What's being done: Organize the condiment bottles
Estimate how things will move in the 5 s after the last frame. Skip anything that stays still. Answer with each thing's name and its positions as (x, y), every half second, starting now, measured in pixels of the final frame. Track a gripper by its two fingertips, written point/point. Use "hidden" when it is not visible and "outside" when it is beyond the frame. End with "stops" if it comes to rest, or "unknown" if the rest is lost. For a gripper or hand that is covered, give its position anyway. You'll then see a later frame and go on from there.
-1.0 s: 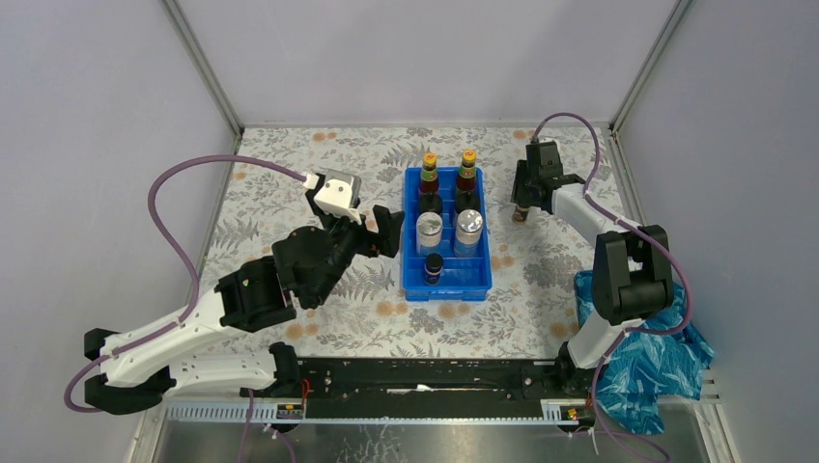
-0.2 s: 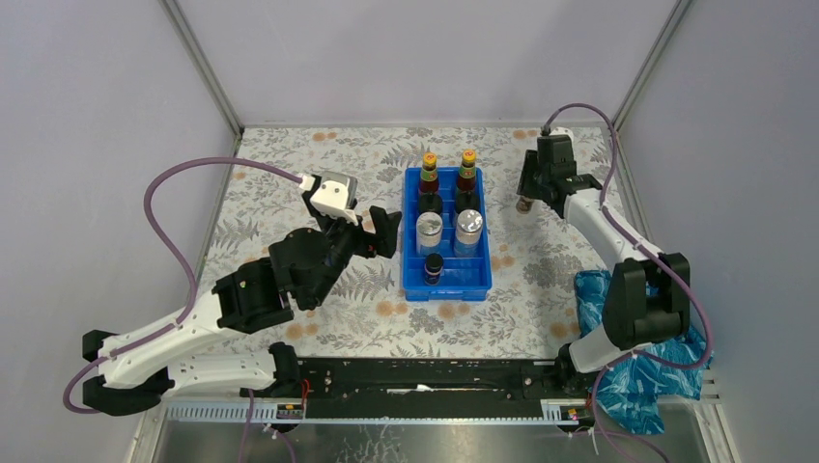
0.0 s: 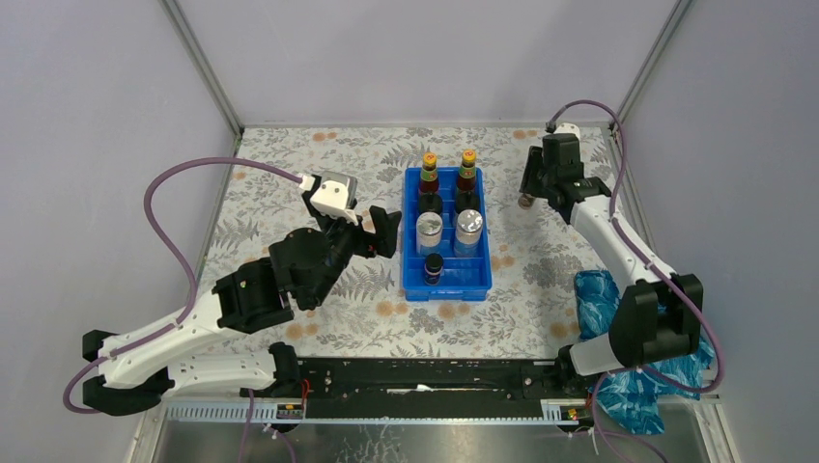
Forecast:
small black-capped spice jar: (529, 193) (517, 214) (508, 230) hidden hidden (467, 266) stops
robot's right gripper: (525, 182)/(542, 184) (507, 193)/(525, 193) (502, 231)/(521, 227) (486, 255)/(504, 249) (465, 264)/(482, 257) (459, 259)/(476, 252) stops

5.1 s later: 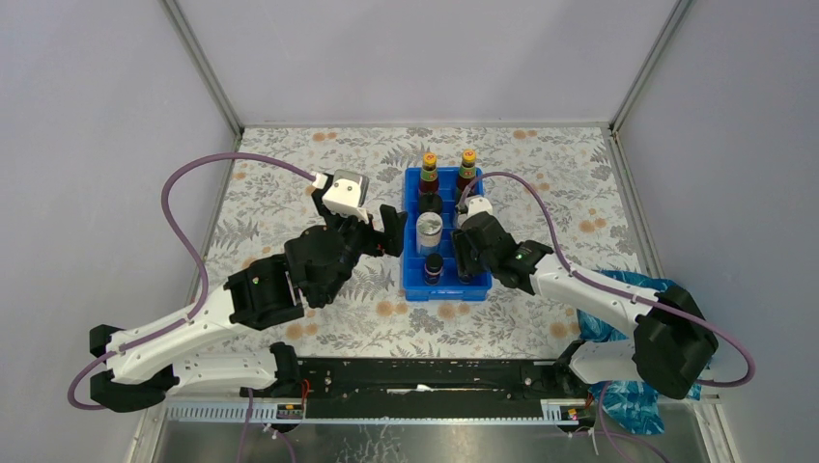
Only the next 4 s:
robot's left gripper: (365, 201)/(407, 212) (365, 202)/(407, 212) (366, 202)/(407, 213) (370, 179)/(415, 190) (332, 144)/(372, 143) (309, 142)/(343, 137) (326, 142)/(358, 141) (328, 160)/(360, 163) (331, 161)/(364, 164)
robot's right gripper: (457, 260)/(476, 255) (456, 261)/(478, 255) (455, 244)/(484, 235) (474, 199)/(516, 187) (515, 166)/(559, 165) (523, 146)/(560, 149) (529, 138)/(565, 140) (535, 150)/(571, 153) (538, 151)/(574, 156)

